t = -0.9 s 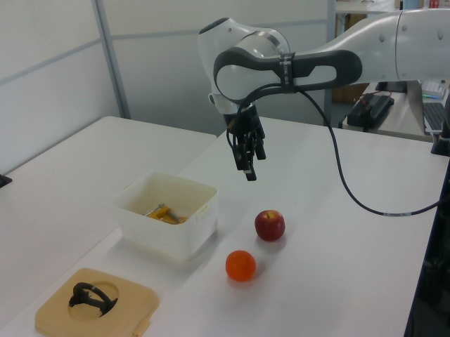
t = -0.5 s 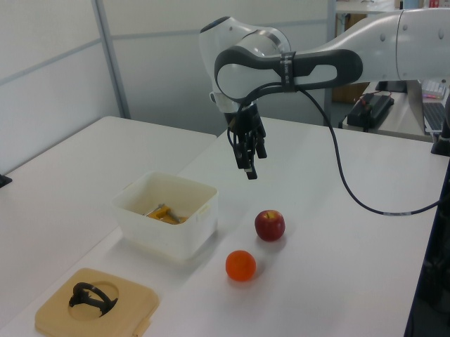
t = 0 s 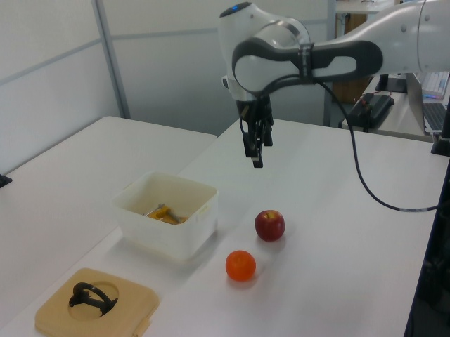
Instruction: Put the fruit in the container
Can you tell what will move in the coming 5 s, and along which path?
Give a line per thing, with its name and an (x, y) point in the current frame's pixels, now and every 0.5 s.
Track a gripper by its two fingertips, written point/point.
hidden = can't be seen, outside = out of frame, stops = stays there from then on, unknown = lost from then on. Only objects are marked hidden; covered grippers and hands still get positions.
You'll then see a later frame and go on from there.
red apple: (270, 225) (270, 225) (270, 225) (268, 225) (247, 200) (209, 159) (189, 170) (192, 204) (194, 212) stops
gripper: (268, 146)/(259, 166) (272, 180)/(264, 201) (276, 206)/(271, 228) (277, 214)/(274, 234) (260, 193)/(254, 211) (220, 147)/(204, 159) (199, 167)/(182, 180) (206, 170)/(186, 185) (250, 191)/(239, 211) (261, 233)/(257, 259) (255, 242)/(252, 270)

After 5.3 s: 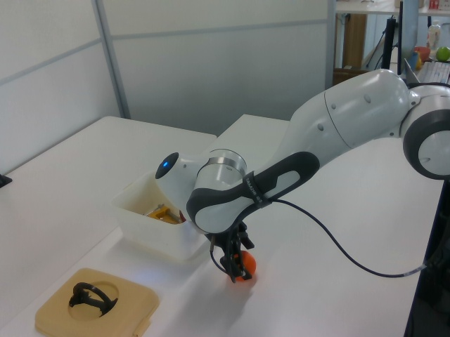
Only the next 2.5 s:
orange fruit: (240, 265) (232, 259) (202, 220) (179, 189) hidden hidden
gripper: (250, 249)/(248, 277) (245, 252)/(243, 274) (216, 205)/(206, 224) (192, 188)/(175, 204) (222, 185)/(207, 206) (239, 171)/(226, 192)

